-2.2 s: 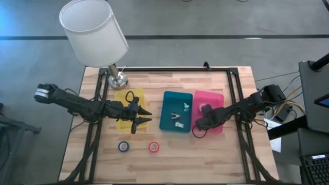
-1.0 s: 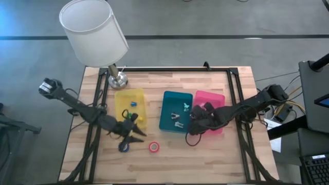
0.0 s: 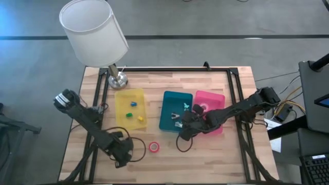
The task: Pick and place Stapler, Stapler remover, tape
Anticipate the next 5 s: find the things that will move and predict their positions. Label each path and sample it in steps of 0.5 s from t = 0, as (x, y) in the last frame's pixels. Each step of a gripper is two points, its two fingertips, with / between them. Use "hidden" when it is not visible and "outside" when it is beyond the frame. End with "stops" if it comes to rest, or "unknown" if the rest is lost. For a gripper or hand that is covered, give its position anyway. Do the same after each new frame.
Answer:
blue tape roll: hidden hidden hidden hidden hidden hidden (151, 137) (160, 130) (161, 126) (160, 119) (161, 118)
robot's left gripper: (122, 151)/(123, 156) (125, 147)/(125, 151) (128, 147)/(128, 152) (126, 144)/(127, 148) (126, 143)/(127, 148) (136, 149)/(136, 151) (155, 139)/(155, 140) (163, 134)/(163, 136) (164, 129)/(164, 131) (163, 122)/(164, 124) (164, 121)/(165, 123)
robot's right gripper: (181, 122)/(183, 118) (181, 122)/(183, 118) (181, 122)/(183, 119) (181, 122)/(183, 119) (181, 122)/(183, 119) (180, 122)/(182, 119) (171, 129)/(172, 126) (168, 135)/(168, 130) (165, 132)/(166, 127) (163, 125)/(165, 120) (163, 122)/(165, 117)

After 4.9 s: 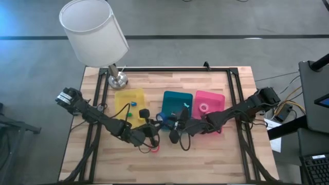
blue tape roll: (161, 118) (162, 116) (163, 115) (164, 113) (172, 110) (196, 112) (200, 118) (201, 118) (203, 116) (202, 118) (200, 120)
robot's right gripper: (163, 122)/(165, 117) (163, 119)/(165, 114) (163, 117)/(165, 114) (164, 117)/(166, 114) (169, 114)/(172, 110) (195, 112)/(198, 110) (198, 123)/(201, 121) (198, 124)/(201, 122) (202, 122)/(205, 120) (199, 117)/(203, 115) (196, 121)/(199, 118)

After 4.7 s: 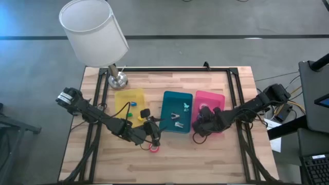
robot's left gripper: (165, 119)/(167, 126) (165, 119)/(167, 126) (165, 119)/(167, 126) (166, 124)/(167, 131) (166, 125)/(167, 132) (165, 125)/(167, 132) (165, 125)/(167, 131) (165, 125)/(167, 131) (165, 125)/(167, 131) (157, 142)/(155, 149) (154, 141)/(153, 147)
robot's right gripper: (198, 118)/(201, 116) (196, 122)/(200, 119) (204, 119)/(209, 116) (201, 119)/(204, 117) (195, 122)/(197, 120) (205, 115)/(207, 115) (198, 119)/(199, 119) (205, 115)/(205, 115) (196, 112)/(196, 112) (190, 114)/(190, 114) (184, 121)/(185, 120)

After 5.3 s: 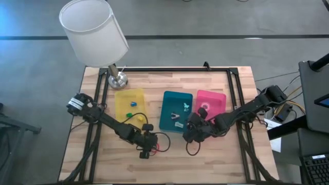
red tape roll: (154, 147) (153, 147) (158, 141) (161, 134) (163, 126) (164, 123) (164, 124) (164, 125) stops
robot's left gripper: (154, 141)/(153, 147) (155, 142)/(154, 146) (159, 136)/(159, 138) (162, 121)/(163, 123) (163, 119)/(164, 120) (163, 119)/(164, 120) (162, 119)/(163, 121) (162, 120)/(163, 122) (163, 121)/(164, 123) stops
robot's right gripper: (184, 122)/(185, 121) (178, 126)/(180, 121) (172, 133)/(174, 128) (170, 131)/(172, 127) (167, 128)/(169, 124) stops

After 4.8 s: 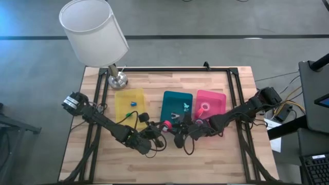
red tape roll: (167, 126) (167, 125) (174, 123) (182, 120) (197, 117) (211, 115) (212, 114) hidden (207, 113) stops
robot's right gripper: (167, 127)/(169, 124) (167, 127)/(169, 124) (172, 124)/(174, 121) (184, 123)/(186, 121) (209, 118)/(213, 117) (211, 118)/(214, 117) (208, 117)/(212, 116) (202, 117)/(205, 115) (199, 120)/(203, 117) (199, 112)/(203, 110) (199, 112)/(203, 110)

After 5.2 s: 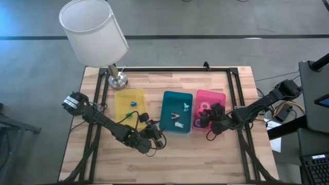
robot's left gripper: (163, 120)/(166, 125) (164, 121)/(166, 126) (163, 121)/(166, 126) (163, 121)/(166, 126) (163, 120)/(166, 126) (163, 120)/(166, 126) (164, 124)/(165, 127) (149, 118)/(149, 118) (141, 113)/(141, 113) (138, 118)/(138, 119) (132, 120)/(132, 121)
robot's right gripper: (199, 112)/(203, 110) (201, 126)/(205, 124) (207, 122)/(211, 120) (207, 118)/(212, 116) (211, 114)/(217, 112) (209, 115)/(214, 112) (199, 114)/(201, 112) (196, 114)/(196, 114) (196, 114)/(196, 114) (197, 116)/(197, 116) (199, 120)/(199, 120)

